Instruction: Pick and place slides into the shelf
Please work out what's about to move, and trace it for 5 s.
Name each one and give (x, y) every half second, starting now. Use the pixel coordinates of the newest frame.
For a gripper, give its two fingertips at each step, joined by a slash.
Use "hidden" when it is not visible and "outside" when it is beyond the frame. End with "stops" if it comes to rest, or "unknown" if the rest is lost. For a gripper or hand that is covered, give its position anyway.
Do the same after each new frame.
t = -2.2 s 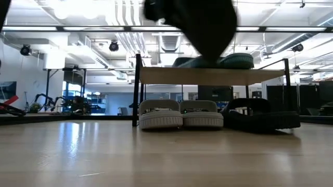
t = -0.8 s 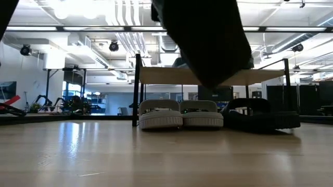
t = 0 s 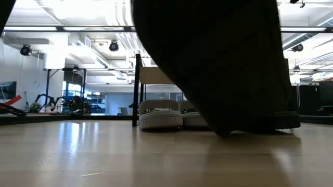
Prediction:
black slide sandal: (213, 49) (235, 107) (257, 139) (260, 139) stops
robot's left gripper: (221, 83)/(223, 83) (222, 77)/(240, 74) (182, 57)/(187, 46) (96, 26)/(96, 13) (73, 41)/(67, 28) (62, 76)/(55, 77) (62, 86)/(56, 97) (55, 26)/(29, 5) (43, 63)/(15, 46) (35, 62)/(9, 49) (35, 70)/(9, 58)
robot's right gripper: outside/(294, 2) outside/(309, 8) outside outside/(323, 11) (281, 28)/(278, 59) (263, 41)/(257, 51) (243, 11)/(248, 24) outside outside (259, 16)/(260, 31) (265, 55)/(265, 58)

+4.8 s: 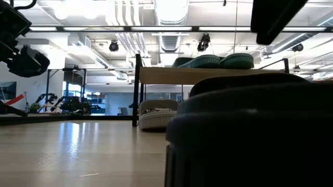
black slide sandal: (260, 139) (260, 139) (253, 140) (264, 89) (272, 53) (304, 48) (330, 55) (326, 73) (320, 88) (313, 94) (306, 101)
robot's left gripper: (35, 69)/(9, 57) (35, 70)/(9, 58) (35, 70)/(9, 58) (37, 70)/(12, 59) (41, 67)/(18, 57) (43, 67)/(21, 56) (43, 68)/(21, 57) (43, 67)/(21, 57) (43, 68)/(21, 57) (43, 68)/(21, 57) (46, 68)/(26, 58)
robot's right gripper: (260, 35)/(263, 44) (249, 75)/(248, 71) (246, 96)/(244, 87) (242, 97)/(242, 96) (261, 37)/(261, 37) outside outside outside (315, 69)/(315, 69) (300, 77)/(299, 77) (291, 81)/(291, 81)

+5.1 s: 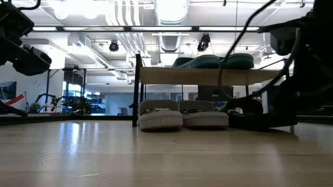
black slide sandal: (304, 102) (300, 106) (298, 110) (300, 113) (302, 115) (302, 115) (301, 115) (298, 113) (293, 113) (288, 114) (284, 115)
black slide sandal: (256, 115) (247, 115) (242, 115) (241, 115) stops
robot's left gripper: (46, 68)/(26, 58) (52, 68)/(36, 59) (59, 66)/(46, 59) (60, 64)/(48, 56) (60, 64)/(48, 56) (61, 60)/(48, 51) (61, 61)/(48, 52) (60, 61)/(47, 52) (60, 62)/(47, 54) (60, 61)/(46, 52) (60, 58)/(47, 46)
robot's right gripper: (295, 83)/(295, 83) (294, 103)/(294, 103) (280, 95)/(278, 93) (307, 109)/(297, 101) (327, 80)/(321, 78) outside outside outside outside outside (288, 77)/(295, 83)

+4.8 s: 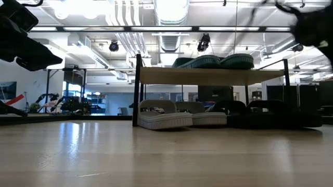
robot's left gripper: (59, 61)/(46, 52) (63, 40)/(54, 19) (72, 18)/outside (75, 41)/(73, 25) (73, 79)/(73, 79) (92, 91)/(92, 91) (125, 103)/(125, 103) (144, 115)/(144, 115) (143, 110)/(143, 110) (125, 94)/(125, 94) (105, 73)/(105, 73)
robot's right gripper: outside (262, 80)/(266, 83) (271, 78)/(274, 79) (284, 84)/(286, 84) (277, 84)/(280, 84) (274, 86)/(277, 87) (280, 87)/(284, 88) (283, 88)/(286, 88) (278, 86)/(281, 87) (255, 85)/(259, 86) (189, 113)/(192, 114)

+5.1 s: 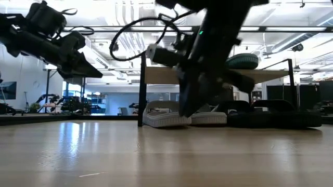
black slide sandal: (242, 115) (242, 115) (242, 115) (242, 115) (242, 115) (242, 115) (241, 115) (240, 115) (237, 115) (231, 114) (225, 114)
beige slide sandal: (166, 114) (164, 114) (161, 114) stops
beige slide sandal: (201, 114) (201, 114) (200, 114) (200, 114) (199, 114) (196, 114) (192, 114) stops
robot's left gripper: (102, 73)/(102, 73) (101, 74)/(101, 74) (102, 77)/(102, 77) (103, 77)/(103, 77) (103, 80)/(103, 80) (103, 81)/(103, 81) (103, 81)/(103, 81) (103, 81)/(103, 81) (102, 87)/(102, 87) (105, 87)/(105, 87) (105, 86)/(105, 86)
robot's right gripper: (183, 114)/(186, 114) (171, 119)/(174, 119) (157, 114)/(159, 114) (195, 101)/(197, 101) (214, 114)/(216, 114) (216, 120)/(218, 120) (195, 120)/(197, 119) (257, 108)/(259, 107) (267, 124)/(270, 124) (239, 122)/(241, 122) (238, 120)/(240, 120)

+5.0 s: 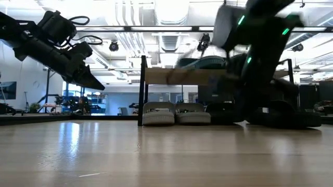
black slide sandal: (284, 115) (284, 115) (280, 115) (268, 114) (260, 114) stops
robot's left gripper: (105, 86)/(105, 86) (106, 84)/(106, 84) (106, 85)/(106, 85) (106, 89)/(106, 89) (108, 91)/(108, 91) (109, 89)/(109, 89) (112, 81)/(112, 81) (120, 72)/(120, 72) (127, 61)/(127, 61) (118, 92)/(118, 92) (123, 88)/(123, 88)
robot's right gripper: (238, 120)/(240, 120) (304, 119)/(308, 119) (319, 131)/(323, 131) (301, 120)/(304, 119) (289, 117)/(292, 117) (278, 111)/(280, 111) (244, 19)/(245, 20) (217, 49)/(218, 50) (203, 82)/(204, 82) (211, 105)/(212, 105) (214, 115)/(215, 115)

